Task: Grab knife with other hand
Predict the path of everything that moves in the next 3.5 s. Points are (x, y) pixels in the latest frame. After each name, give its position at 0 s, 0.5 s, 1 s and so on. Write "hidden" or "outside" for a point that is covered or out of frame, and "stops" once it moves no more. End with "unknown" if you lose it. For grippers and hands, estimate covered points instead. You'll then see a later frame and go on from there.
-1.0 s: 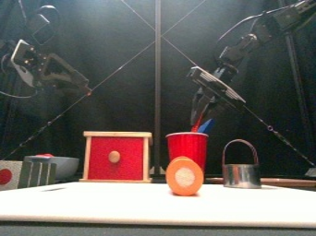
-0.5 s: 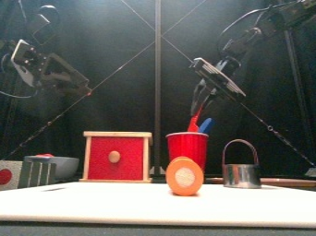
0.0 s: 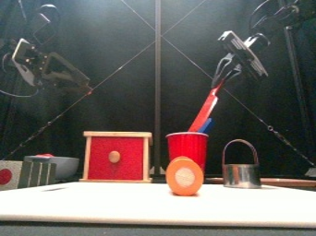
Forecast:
red plastic knife: (205, 112) (191, 95) (170, 91) (154, 97) (154, 93) (154, 92) (154, 93) (155, 95)
robot's left gripper: (73, 81) (78, 76) (98, 77) (107, 69) (104, 84) (125, 97) (118, 101) (115, 97)
robot's right gripper: (220, 80) (219, 63) (200, 60) (184, 61) (185, 55) (184, 53) (185, 54) (195, 61)

